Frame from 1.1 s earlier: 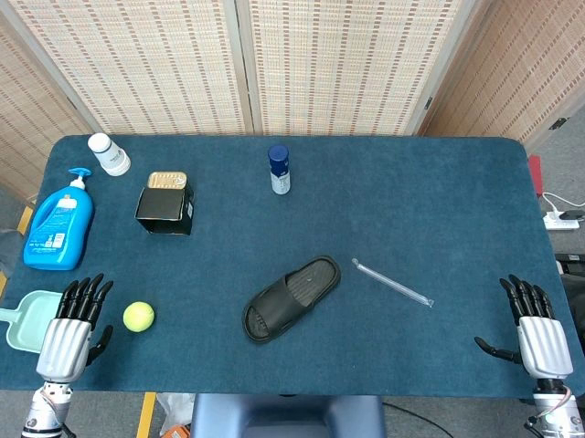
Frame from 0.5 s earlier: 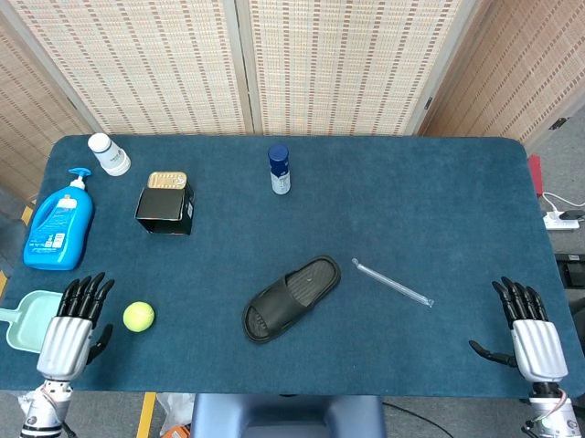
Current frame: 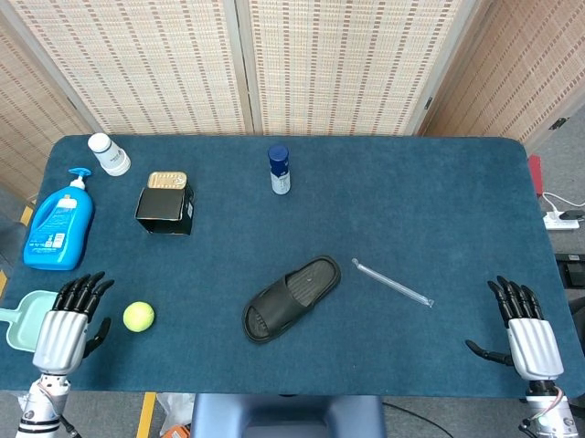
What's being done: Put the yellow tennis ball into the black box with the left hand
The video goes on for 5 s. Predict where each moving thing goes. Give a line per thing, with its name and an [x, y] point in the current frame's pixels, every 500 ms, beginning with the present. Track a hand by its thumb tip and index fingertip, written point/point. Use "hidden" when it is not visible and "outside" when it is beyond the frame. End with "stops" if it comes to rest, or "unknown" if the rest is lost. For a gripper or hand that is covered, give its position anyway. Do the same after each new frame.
yellow tennis ball: [138, 317] [138, 317] [138, 317] [138, 317] [138, 317] [142, 303] [149, 280] [157, 255] [155, 247] [157, 233] [166, 218]
left robot hand: [108, 318]/[112, 281] [101, 343]/[97, 337] [111, 361]/[109, 358] [130, 354]/[128, 352] [142, 343]/[139, 341] [154, 324]/[151, 321] [166, 300]/[163, 297] [166, 278]/[163, 276] [173, 266]/[169, 265] [178, 262]/[174, 253] [179, 262]/[175, 228]

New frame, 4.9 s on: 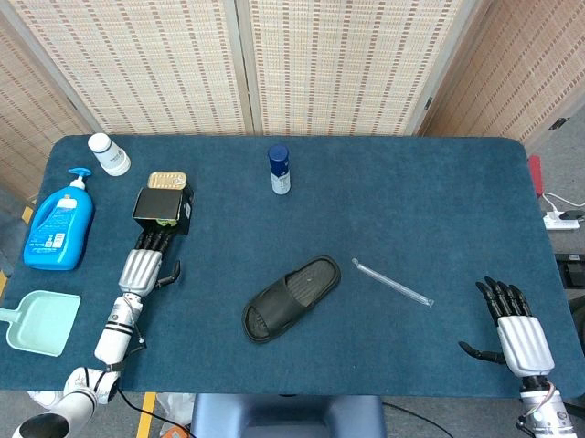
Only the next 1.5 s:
left robot hand: [178, 261]/[174, 228] [183, 264]/[180, 230] [180, 270]/[178, 238] [170, 280]/[166, 246]

